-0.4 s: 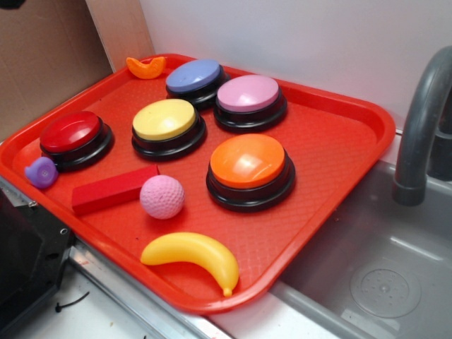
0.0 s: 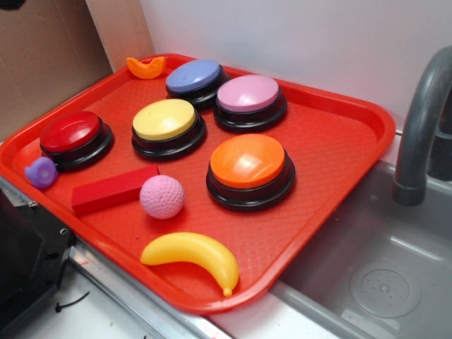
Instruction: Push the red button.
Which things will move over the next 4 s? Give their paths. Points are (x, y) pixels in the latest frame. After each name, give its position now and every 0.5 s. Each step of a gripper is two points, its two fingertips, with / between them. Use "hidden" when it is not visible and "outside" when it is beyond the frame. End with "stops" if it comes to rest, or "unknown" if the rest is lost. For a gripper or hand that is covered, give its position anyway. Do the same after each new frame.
robot's right gripper: outside/(21, 9) (36, 34)/(79, 38) (50, 85)/(91, 94) (55, 104)/(95, 117) (60, 113)/(99, 126) (40, 89)/(81, 98) (24, 63)/(66, 71) (19, 47)/(62, 53) (14, 38)/(59, 44)

